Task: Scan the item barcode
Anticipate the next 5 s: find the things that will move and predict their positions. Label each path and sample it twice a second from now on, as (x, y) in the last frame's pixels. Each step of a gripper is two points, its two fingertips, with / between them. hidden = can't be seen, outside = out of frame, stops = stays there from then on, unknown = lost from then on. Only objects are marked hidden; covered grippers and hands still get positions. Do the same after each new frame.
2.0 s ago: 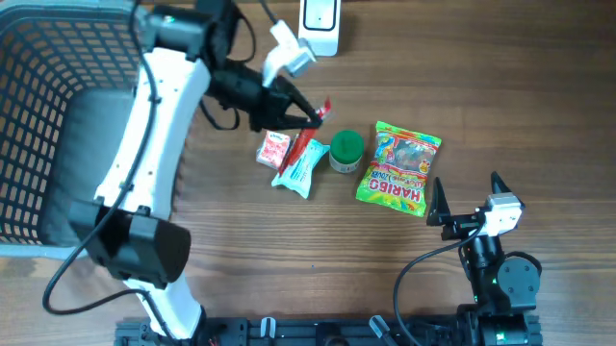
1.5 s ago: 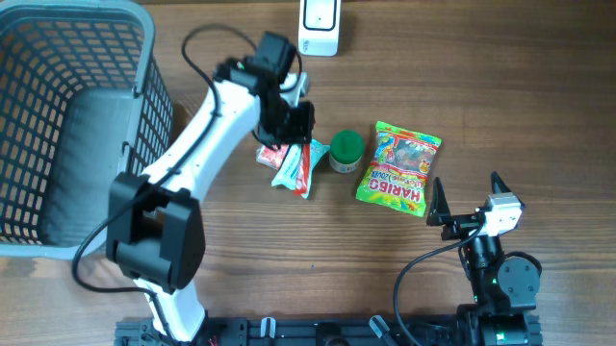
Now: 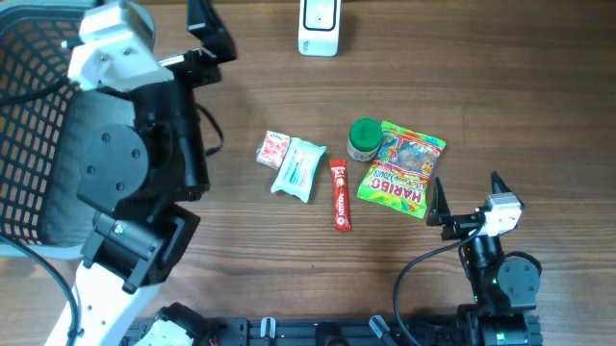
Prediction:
red Nescafe stick sachet: (340, 195) (340, 195) (340, 195) (340, 195) (340, 195) (340, 195) (340, 195) (322, 216) (283, 230) (261, 223) (265, 201)
robot's left gripper: outside (4, 64)/(120, 60) (24, 104)/(144, 126) outside/(110, 302) outside (50, 269)/(156, 281) (119, 220)/(198, 237) (131, 225)/(204, 241) (140, 221)/(209, 236) (149, 219)/(216, 236) (183, 183)/(239, 204)
robot's right gripper: (437, 179)/(490, 173) (438, 178)/(490, 173) (400, 206)/(428, 187) (409, 203)/(443, 190) (375, 171)/(423, 154) (314, 198)/(359, 186) (328, 205)/(354, 200) (347, 219)/(348, 219) (263, 244)/(264, 244) (256, 233)/(257, 234) (262, 200)/(263, 201)

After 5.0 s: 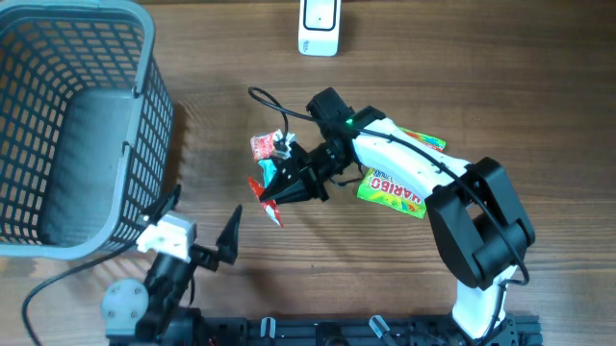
red Nescafe stick sachet: (266, 202) (255, 186) (297, 132) (325, 154) (316, 56) (301, 19) (332, 29) (423, 48) (575, 122) (581, 152) (581, 152)
robot's left gripper: (180, 184)/(238, 204) (188, 187)/(240, 202) (192, 202)/(241, 215) stops
robot's right gripper: (263, 202)/(264, 202) (256, 190)/(256, 190) (298, 137)/(298, 137) (325, 166)/(325, 165) (312, 63)/(312, 63) (301, 20)/(301, 20) (294, 41)/(294, 42) (463, 22)/(464, 23) (573, 133)/(576, 136) (487, 77)/(523, 109) (341, 116)/(384, 134)

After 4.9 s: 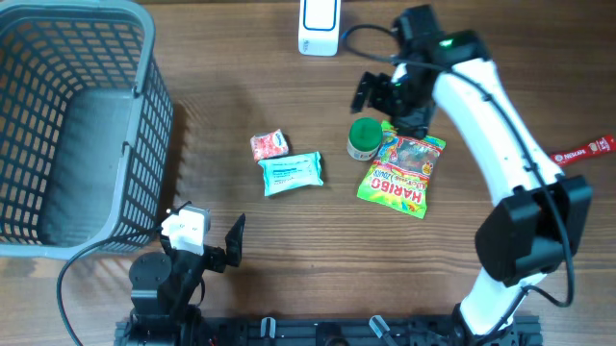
small jar with green lid: (365, 138) (365, 138) (365, 138) (360, 147) (321, 171) (287, 196) hidden hidden hidden hidden hidden
robot's right gripper: (352, 110)/(394, 130) (348, 129)/(391, 141) (344, 136)/(379, 144) (344, 145)/(373, 149) (297, 160)/(325, 168) (266, 173)/(298, 171) (278, 37)/(311, 31) outside (330, 5)/outside (515, 73)/(545, 73) (559, 111)/(596, 138)

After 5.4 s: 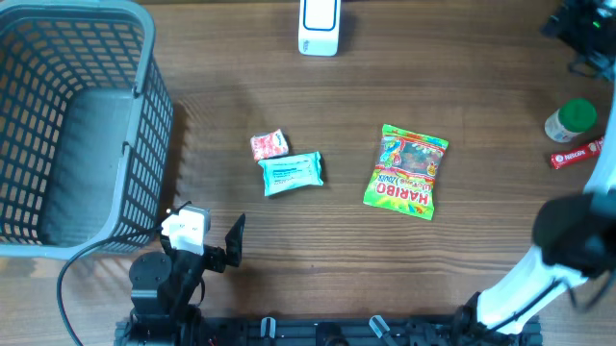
green Haribo candy bag: (406, 171) (406, 171) (393, 169) (361, 165) (329, 161) (290, 130) (231, 108) (268, 99) (303, 59) (305, 39) (311, 53)
robot's right gripper: (543, 19)/(588, 49) (339, 131)/(386, 135) (362, 159)/(405, 160) (375, 162)/(399, 166) (314, 157)/(315, 157) (293, 125)/(293, 125) (237, 128)/(236, 126) (227, 132)/(227, 131) (298, 55)/(299, 55) (298, 31)/(300, 31) (312, 41)/(313, 41)

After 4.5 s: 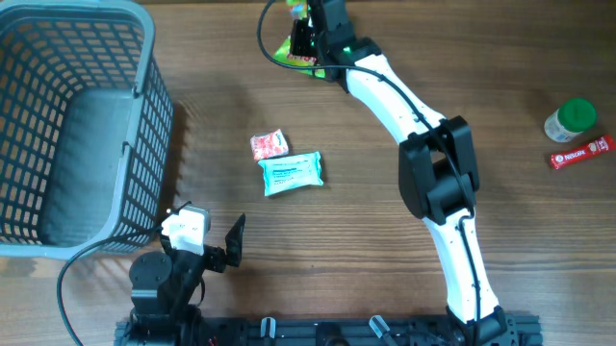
small jar with green lid: (570, 119) (570, 119) hidden hidden hidden (591, 133) stops
green Haribo candy bag: (305, 39) (311, 53) (426, 85) (542, 116) stops
small pink and white packet: (269, 145) (269, 145) (269, 145) (269, 145) (270, 145) (271, 145) (269, 147) (270, 135) (292, 136) (318, 138) (311, 125)
robot's right gripper: (298, 31)/(300, 31) (312, 41)/(313, 41) (484, 81)/(485, 81) (525, 94)/(569, 111) (342, 75)/(382, 76) (249, 155)/(287, 135) (246, 148)/(282, 128) (248, 150)/(281, 135) (271, 135)/(298, 129) (303, 146)/(327, 145) (283, 47)/(305, 45)

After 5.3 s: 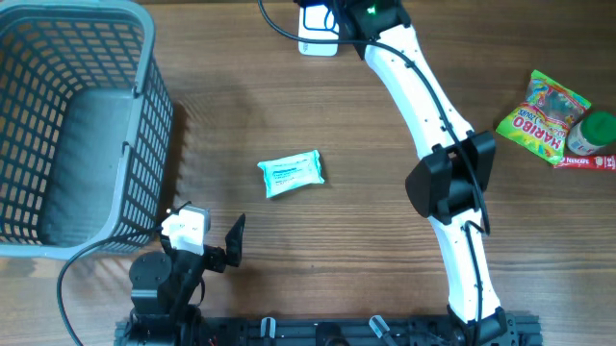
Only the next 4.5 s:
small pink and white packet: hidden hidden hidden hidden (509, 73) (491, 71) stops
light teal wipes pack: (291, 173) (291, 173) (291, 173) (291, 173) (291, 173) (291, 173) (291, 173) (291, 173) (292, 173) (310, 185)
robot's right gripper: outside outside outside (549, 25)/(571, 24) (485, 54)/(522, 69) (328, 117)/(370, 116) (298, 169)/(329, 142) (286, 177)/(322, 159) (288, 177)/(329, 187) (317, 189)/(318, 190)

